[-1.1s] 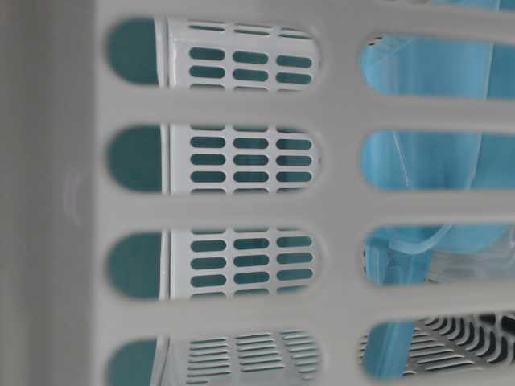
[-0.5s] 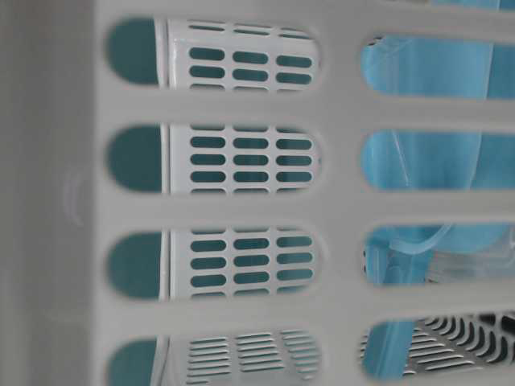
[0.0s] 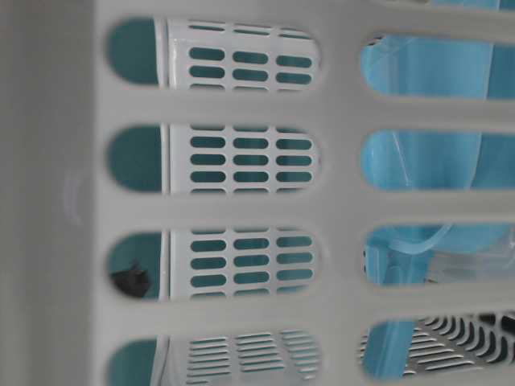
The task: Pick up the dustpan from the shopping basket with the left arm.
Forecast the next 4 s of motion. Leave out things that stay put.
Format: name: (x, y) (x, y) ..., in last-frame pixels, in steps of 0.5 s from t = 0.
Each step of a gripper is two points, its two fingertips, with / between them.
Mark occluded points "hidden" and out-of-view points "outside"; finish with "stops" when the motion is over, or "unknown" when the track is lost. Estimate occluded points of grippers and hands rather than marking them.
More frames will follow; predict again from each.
black robot gripper: (147, 275)/(150, 285) (291, 256)/(293, 271) (419, 279)/(422, 300) outside outside outside outside outside outside

